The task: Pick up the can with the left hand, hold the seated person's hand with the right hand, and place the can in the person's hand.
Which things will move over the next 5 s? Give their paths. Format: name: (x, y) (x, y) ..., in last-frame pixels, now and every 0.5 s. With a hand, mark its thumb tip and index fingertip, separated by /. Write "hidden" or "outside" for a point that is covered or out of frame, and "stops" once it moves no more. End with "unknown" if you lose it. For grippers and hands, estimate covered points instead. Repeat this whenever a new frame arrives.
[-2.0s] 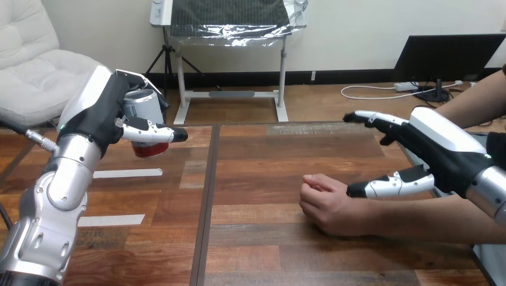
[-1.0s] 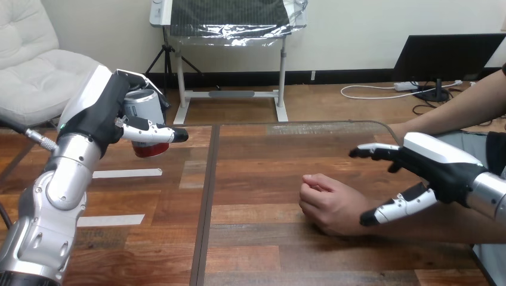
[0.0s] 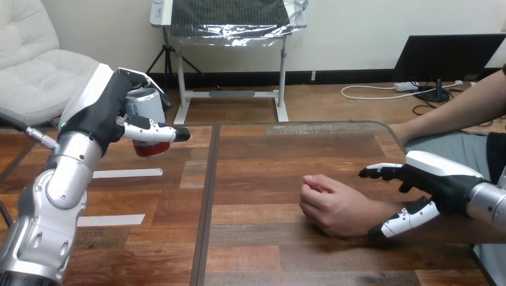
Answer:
right robot hand: (368, 235)/(359, 175) (372, 235)/(363, 174) (380, 242)/(364, 178) (389, 247)/(366, 182) (395, 252)/(365, 187) (395, 254)/(364, 191) (393, 255)/(364, 196) (390, 256)/(366, 199) (387, 256)/(369, 201) (386, 255)/(369, 202) (384, 253)/(369, 202)

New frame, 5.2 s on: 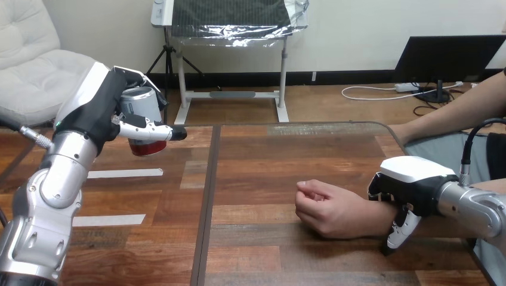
silver and red can: (143, 122) (142, 121) (141, 120) (141, 121) (147, 127) (162, 137) (181, 142) (202, 139) (224, 133) (243, 126) (253, 121)
left robot hand: (187, 134)/(168, 103) (186, 133)/(166, 102) (185, 132)/(165, 101) (186, 132)/(166, 102) (191, 138)/(170, 109) (204, 146)/(184, 120) (222, 149)/(203, 125) (242, 146)/(224, 121) (263, 141)/(246, 116) (281, 136)/(263, 110) (293, 131)/(273, 105)
right robot hand: (383, 253)/(369, 202) (380, 251)/(369, 202) (377, 248)/(368, 200) (374, 242)/(367, 194) (368, 232)/(363, 183) (360, 222)/(356, 171) (354, 218)/(350, 166) (347, 218)/(343, 166) (337, 213)/(335, 163) (329, 209)/(328, 158) (327, 208)/(326, 158)
person's hand: (297, 185)/(305, 194) (296, 185)/(302, 195) (294, 183)/(294, 195) (291, 176)/(276, 193) (289, 160)/(260, 187) (284, 141)/(246, 181) (277, 135)/(236, 185) (271, 132)/(230, 189) (266, 124)/(221, 182) (267, 114)/(224, 157) (272, 107)/(232, 140)

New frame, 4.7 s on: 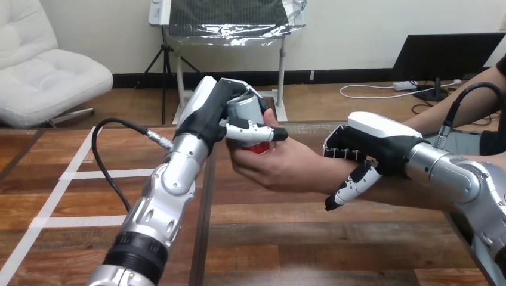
silver and red can: (249, 123) (256, 120) (262, 118) (263, 119) (265, 122) (267, 125) (269, 127) (269, 129) (269, 132) (270, 134) (268, 137)
left robot hand: (288, 134)/(268, 107) (296, 130)/(277, 103) (301, 128)/(283, 101) (303, 129)/(286, 103) (305, 132)/(288, 103) (307, 135)/(291, 101) (310, 130)/(290, 95) (312, 112)/(285, 84) (305, 97)/(278, 79) (300, 93)/(274, 75) (292, 96)/(270, 73)
right robot hand: (327, 208)/(326, 157) (327, 208)/(326, 158) (327, 208)/(327, 158) (329, 209)/(329, 160) (332, 211)/(332, 161) (334, 213)/(334, 164) (333, 212)/(334, 164) (324, 206)/(330, 163) (315, 204)/(324, 161) (310, 201)/(318, 157) (311, 186)/(309, 148)
person's hand: (268, 110)/(229, 143) (275, 105)/(235, 138) (280, 103)/(240, 136) (281, 105)/(242, 137) (283, 107)/(244, 140) (285, 111)/(247, 143) (287, 115)/(249, 144) (287, 118)/(250, 142) (286, 118)/(250, 143) (286, 119)/(250, 146) (284, 122)/(247, 150)

